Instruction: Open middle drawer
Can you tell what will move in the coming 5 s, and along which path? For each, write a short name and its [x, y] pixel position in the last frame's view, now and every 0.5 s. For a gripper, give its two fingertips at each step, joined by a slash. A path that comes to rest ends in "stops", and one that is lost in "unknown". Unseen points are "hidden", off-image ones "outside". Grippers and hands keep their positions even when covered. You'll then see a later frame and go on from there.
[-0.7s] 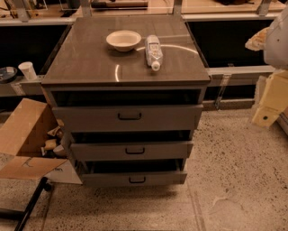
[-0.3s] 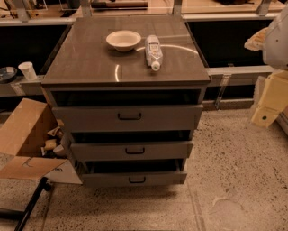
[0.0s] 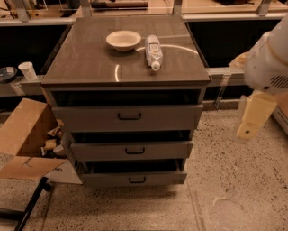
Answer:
gray drawer with black handle: [132, 146] [132, 146] [132, 146] [132, 146] [132, 146] [132, 146] [132, 146] [132, 146] [132, 146] [132, 146] [132, 152]
robot gripper: [230, 65]/[240, 140] [197, 110]/[212, 171] [182, 129]/[199, 182] [177, 135]/[193, 183] [172, 140]/[187, 183] [166, 141]/[181, 182] [164, 140]/[177, 179] [163, 138]/[174, 175] [163, 139]/[170, 173] [163, 143]/[167, 170] [163, 153]/[167, 170]

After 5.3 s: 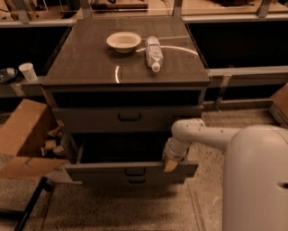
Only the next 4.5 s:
gray drawer with black handle: [131, 157] [131, 156] [131, 156] [131, 156] [131, 155] [131, 158] [131, 162] [131, 166] stops
robot gripper: [163, 160]/[167, 171] [163, 159]/[167, 171] [163, 159]/[167, 170] [162, 156]/[167, 173] [161, 148]/[168, 184] [158, 158]/[168, 192] [158, 170]/[166, 194] [159, 177]/[165, 192] [159, 178]/[165, 192] [158, 170]/[168, 197]

